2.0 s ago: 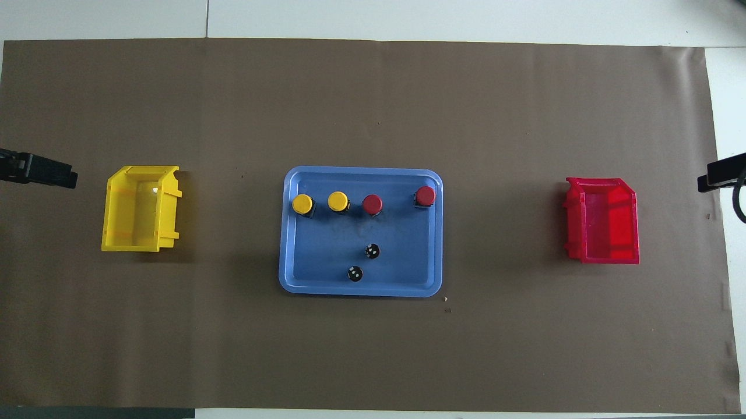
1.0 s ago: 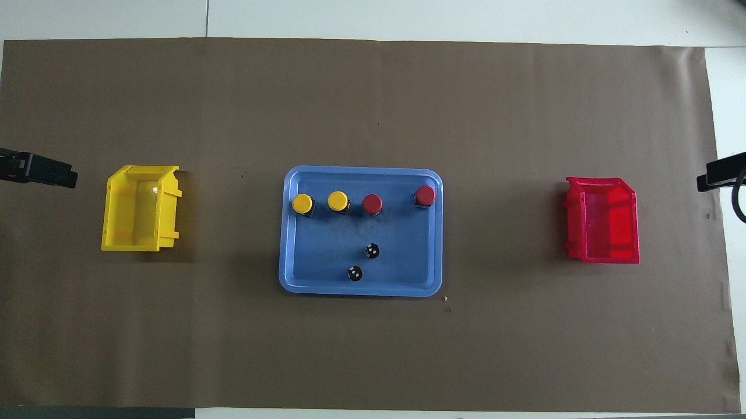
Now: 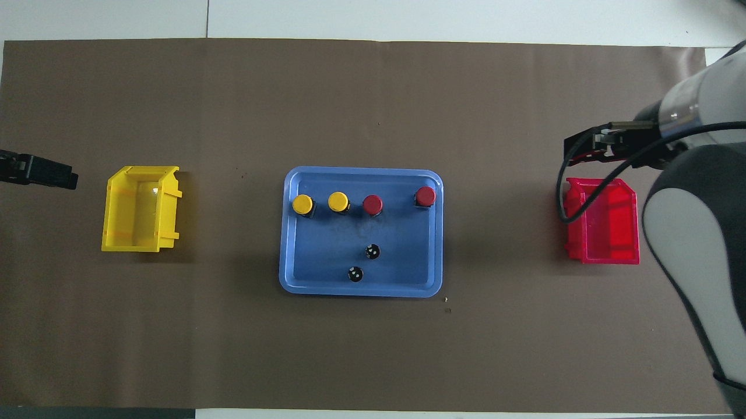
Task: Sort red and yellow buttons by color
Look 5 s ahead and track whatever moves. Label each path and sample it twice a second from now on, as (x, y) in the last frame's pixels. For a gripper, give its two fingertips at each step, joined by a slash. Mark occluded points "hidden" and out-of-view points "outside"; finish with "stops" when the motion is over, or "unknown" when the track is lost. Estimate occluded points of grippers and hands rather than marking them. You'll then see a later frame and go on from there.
red button: (425, 197) (425, 197) (425, 197) hidden hidden (571, 208) (617, 237) (609, 236) stops
robot's left gripper: (68, 180)/(3, 172) (68, 180)/(3, 172) (67, 180)/(2, 172) (67, 180)/(2, 172) (68, 180)/(3, 173) (202, 166)/(145, 168) (296, 177)/(259, 182) (313, 189)/(279, 193) (315, 195)/(281, 198) (308, 197)/(290, 199) (309, 196)/(291, 199)
robot's right gripper: (625, 159)/(563, 157) (461, 161)/(413, 154) (447, 185)/(406, 179) (439, 198)/(406, 194) (442, 195)/(426, 194) (591, 212)/(572, 214) (631, 235)/(615, 238) (617, 234)/(602, 237) (615, 236)/(597, 239) (629, 232)/(594, 238) (630, 204)/(581, 210)

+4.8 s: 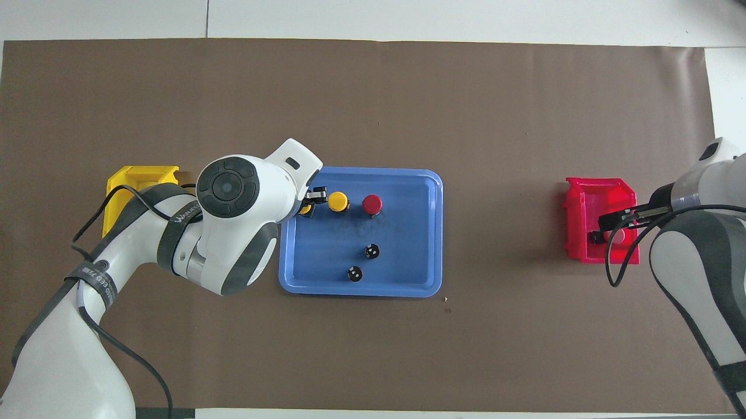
red button: (372, 205) (372, 205) (372, 205) (372, 205) (372, 205) (372, 205) (372, 205) hidden hidden hidden (565, 197)
yellow button: (303, 205) (303, 205) (303, 205) (288, 200) (200, 188) (124, 190) (131, 212) (139, 223) (139, 226) (139, 226) hidden
robot's left gripper: (309, 197)/(290, 199) (309, 196)/(291, 198) (310, 197)/(290, 200) (308, 196)/(289, 199) (193, 164)/(169, 166) (117, 177)/(94, 178) (135, 204)/(115, 205) (146, 217)/(123, 219) (134, 201)/(102, 204) (179, 164)/(127, 168) (319, 175)/(278, 183)
robot's right gripper: (641, 219)/(603, 226) (595, 186)/(542, 190) (595, 185)/(542, 188) (595, 184)/(542, 187) (572, 177)/(519, 177) (434, 187)/(385, 181) (404, 191)/(359, 186) (400, 195)/(361, 192) (395, 202)/(358, 200) (394, 199)/(376, 198) (587, 187)/(564, 190)

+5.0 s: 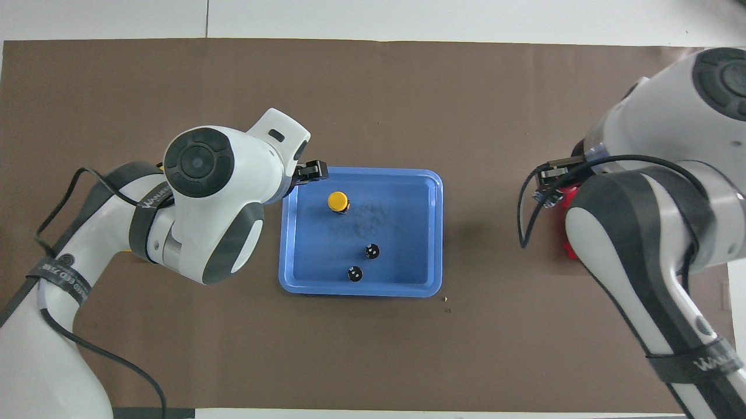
red button: (561, 197) (605, 200) (620, 201) (609, 200) stops
yellow button: (338, 203) (338, 203) (338, 203) hidden hidden hidden (145, 159) (109, 170) (123, 182) (137, 190) (140, 193)
robot's left gripper: (311, 172)/(270, 181) (349, 186)/(310, 194) (349, 186)/(320, 192) (350, 193)/(326, 197) (347, 197)/(324, 202) (328, 175)/(308, 180) (152, 152)/(128, 153) (111, 163)/(88, 163) (124, 175)/(104, 179) (142, 184)/(123, 188) (151, 188)/(126, 193)
robot's right gripper: (570, 183)/(547, 185) (640, 192)/(620, 198) (638, 195)/(619, 201) (623, 191)/(604, 196) (613, 193)/(595, 199) (631, 192)/(593, 203) (689, 172)/(636, 183) outside/(702, 188) outside/(722, 181) outside/(712, 183) outside/(710, 184)

